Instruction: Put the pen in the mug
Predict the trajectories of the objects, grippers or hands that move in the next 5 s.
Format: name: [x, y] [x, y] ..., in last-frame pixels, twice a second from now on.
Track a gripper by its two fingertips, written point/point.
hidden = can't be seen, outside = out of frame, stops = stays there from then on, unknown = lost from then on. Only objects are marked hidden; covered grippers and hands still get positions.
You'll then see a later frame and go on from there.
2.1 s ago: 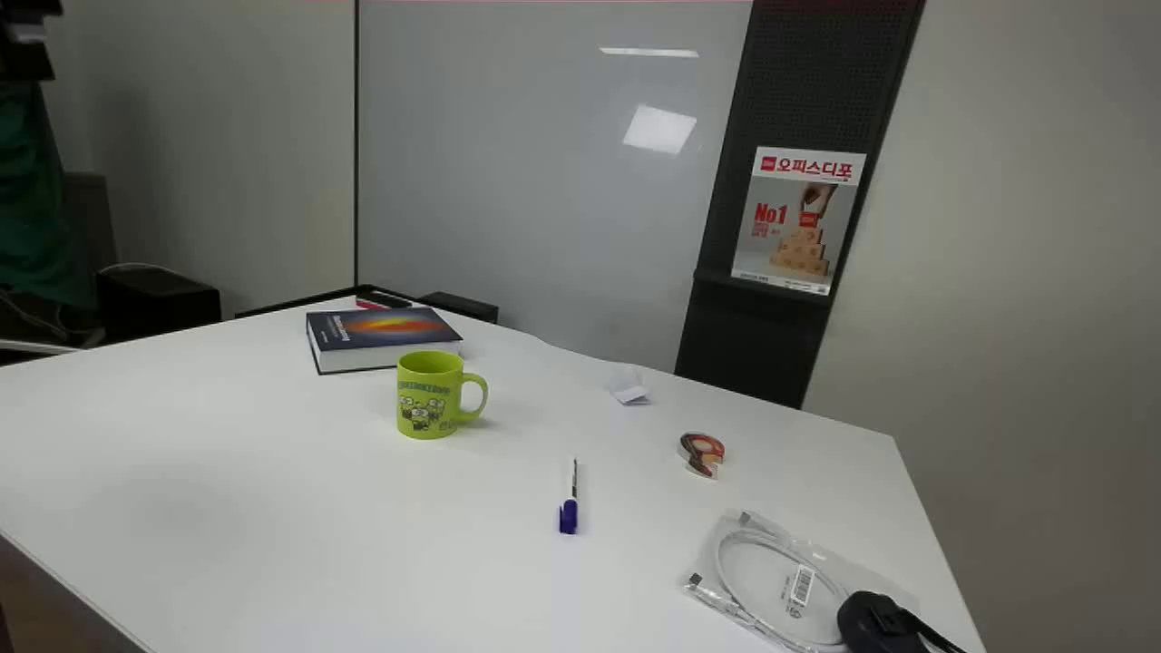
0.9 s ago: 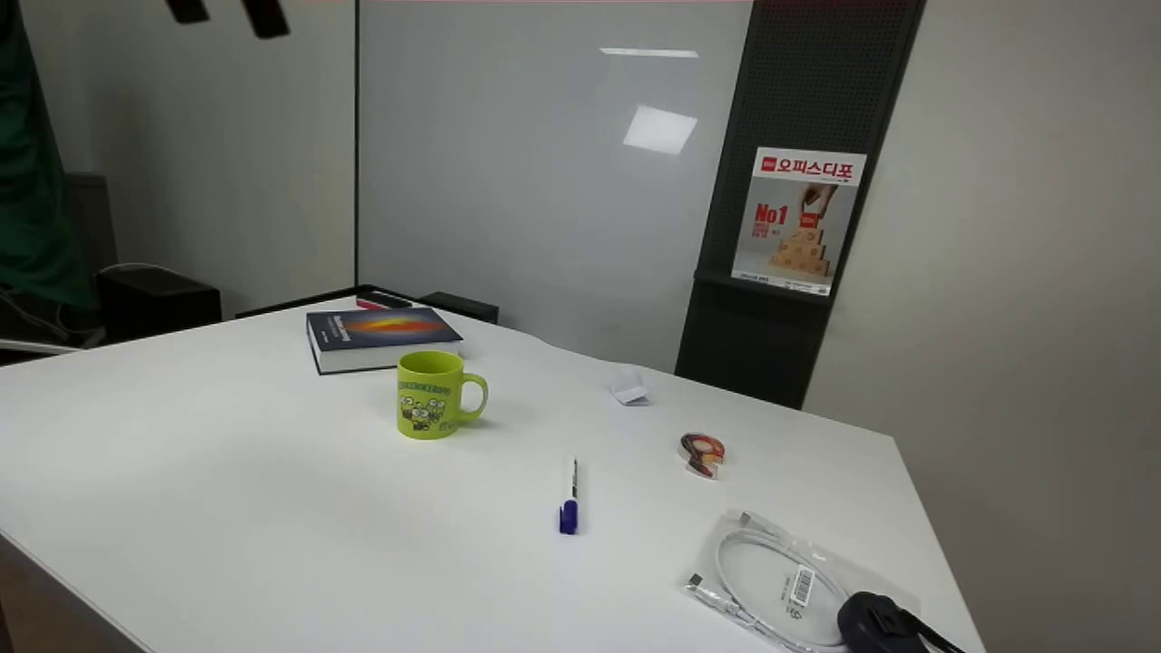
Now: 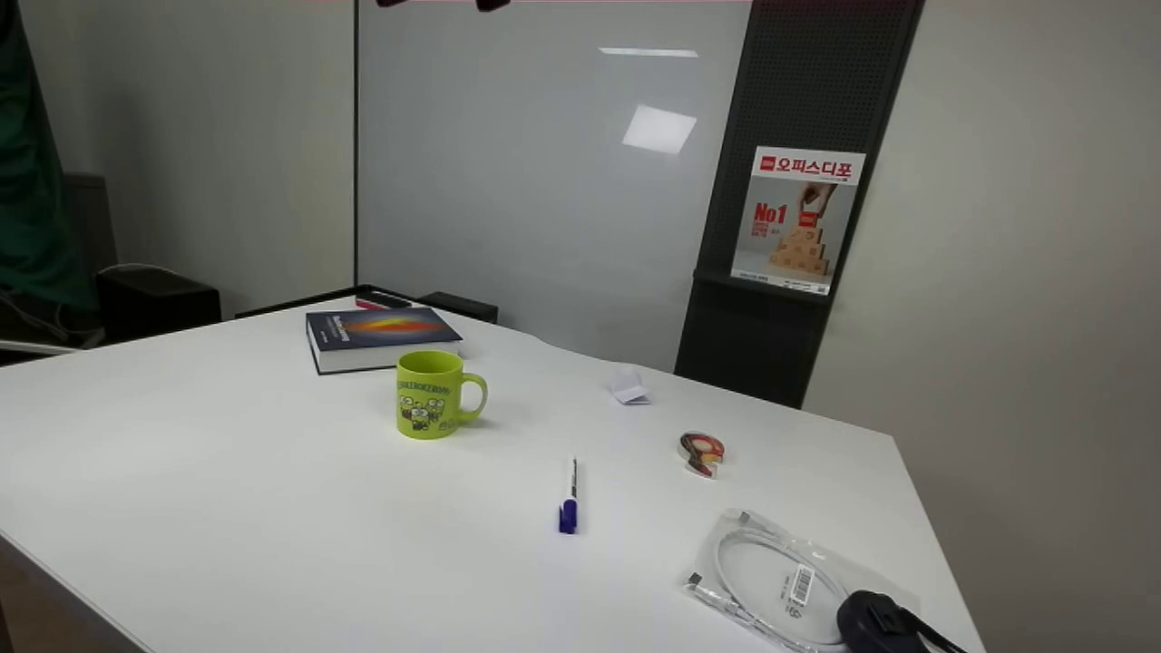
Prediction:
gripper: [496, 1]/outside [625, 44]/[504, 39] [785, 173]/[647, 152] [740, 209]/[609, 184] [707, 285]/[601, 256] [707, 287]/[602, 261] [613, 303]/[523, 284] [579, 345]/[497, 330] [605, 361]/[521, 352] [611, 435]/[530, 427] [609, 450]/[530, 444]

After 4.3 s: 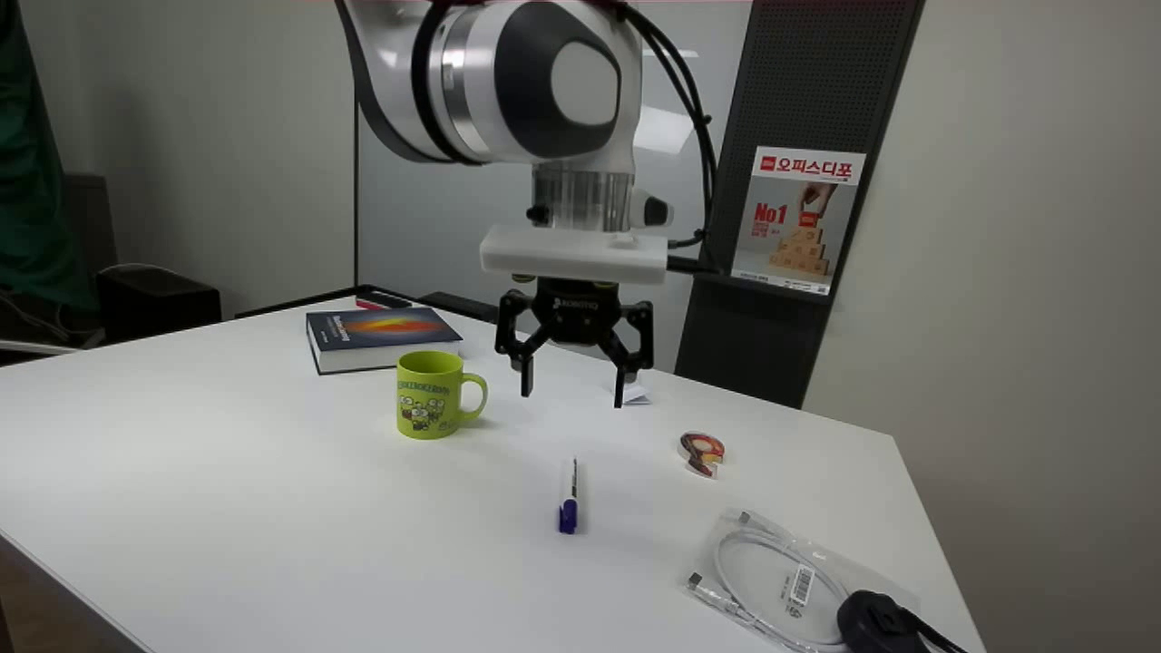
white marker pen with blue cap: [570, 495] [570, 495] [570, 495] [570, 495] [570, 495] [571, 498] [569, 409] [566, 298] [494, 264] [437, 278] [431, 295]
gripper: [616, 402]/[533, 394] [608, 452]/[529, 446] [614, 457]/[535, 452] [603, 477]/[529, 471] [598, 490]/[556, 487] [587, 487]/[573, 486] [587, 447]/[573, 445] [576, 313]/[561, 312] [492, 277]/[478, 275] [435, 287]/[421, 285] [431, 315]/[417, 314]

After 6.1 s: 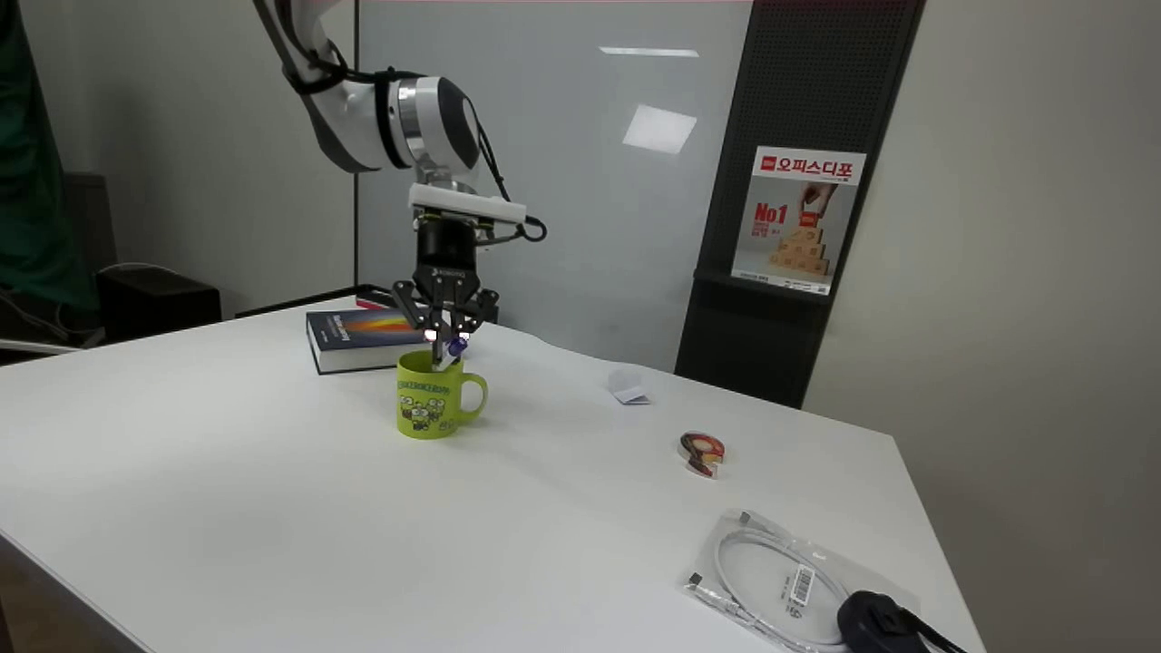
white marker pen with blue cap: [452, 352] [459, 347] [437, 332] [443, 323] [448, 314] [449, 311] [439, 352] [441, 353] [441, 354] [441, 366] [441, 367]
gripper: [452, 364]/[439, 364] [462, 361]/[449, 361] [435, 343]/[422, 343] [422, 332]/[410, 333] [450, 323]/[437, 323] [450, 321]/[438, 320] [438, 365]/[425, 365] [439, 368]/[426, 367] [440, 365]/[427, 364] [457, 366]/[414, 365] [473, 349]/[409, 347]

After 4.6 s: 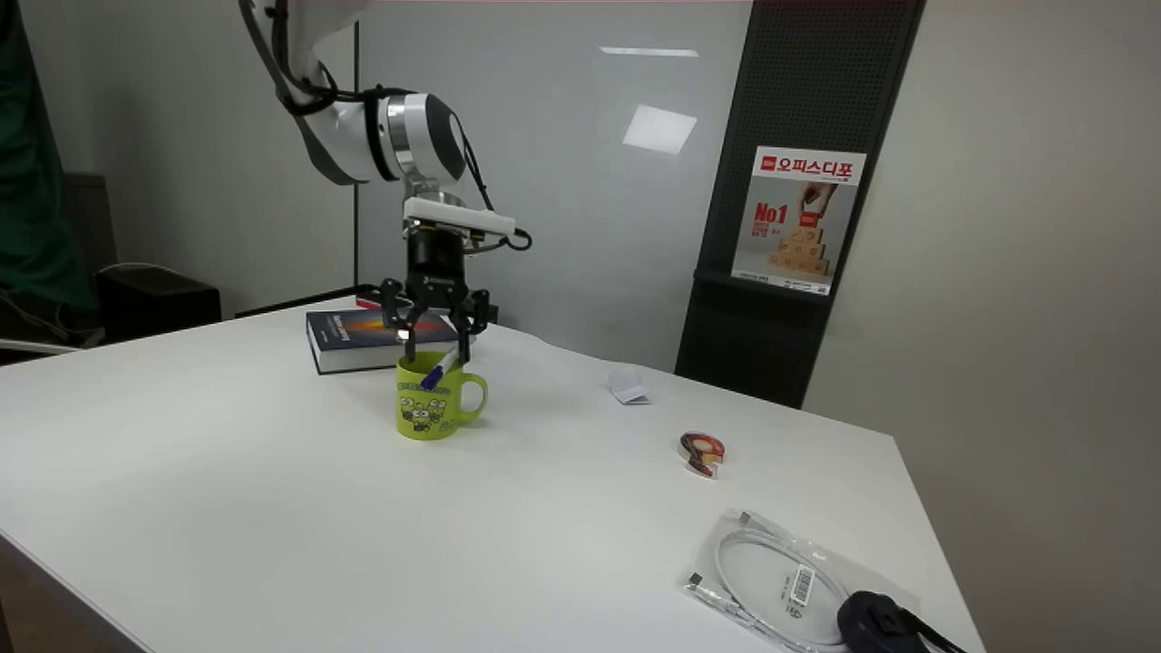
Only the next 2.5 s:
gripper: [461, 364]/[412, 363] [474, 346]/[410, 345] [472, 344]/[408, 343] [465, 350]/[401, 348] [448, 361]/[384, 357] [449, 360]/[385, 356]

